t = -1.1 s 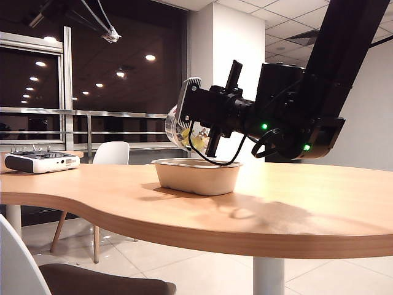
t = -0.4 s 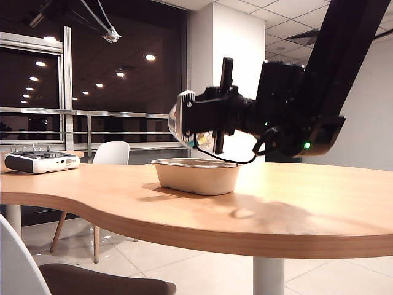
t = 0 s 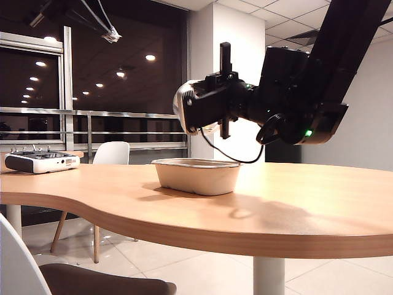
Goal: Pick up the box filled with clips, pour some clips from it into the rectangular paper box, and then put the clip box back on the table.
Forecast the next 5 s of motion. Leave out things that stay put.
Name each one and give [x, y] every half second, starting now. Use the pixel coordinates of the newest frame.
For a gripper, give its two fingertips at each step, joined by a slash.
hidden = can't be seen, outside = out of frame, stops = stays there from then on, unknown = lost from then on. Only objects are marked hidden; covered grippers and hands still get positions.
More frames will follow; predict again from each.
clear plastic jar: [196, 108] [193, 103] [192, 119] [191, 118] [199, 116] [220, 96] [283, 90] [309, 107] [311, 163] [304, 170] [303, 170]
robot's left gripper: [110, 35]/[112, 34] [110, 35]/[112, 34] [110, 35]/[112, 34] [110, 35]/[112, 34] [110, 35]/[112, 34] [110, 35]/[112, 34] [108, 39]/[110, 37] [107, 42]/[109, 40] [107, 42]/[109, 40] [107, 42]/[108, 41] [107, 35]/[109, 33]
robot's right gripper: [191, 86]/[191, 84] [187, 81]/[187, 78] [187, 97]/[187, 95] [191, 91]/[191, 89] [205, 109]/[206, 107] [220, 94]/[222, 93] [292, 82]/[294, 82] [322, 104]/[325, 103] [325, 159]/[328, 158] [312, 145]/[330, 143] [320, 70]/[323, 70]

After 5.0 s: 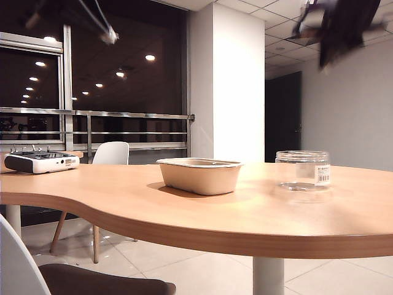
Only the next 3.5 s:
robot's left gripper: [107, 33]/[109, 32] outside outside outside outside outside outside outside
robot's right gripper: [321, 68]/[323, 67] outside [388, 48]/[390, 48] outside outside outside outside outside

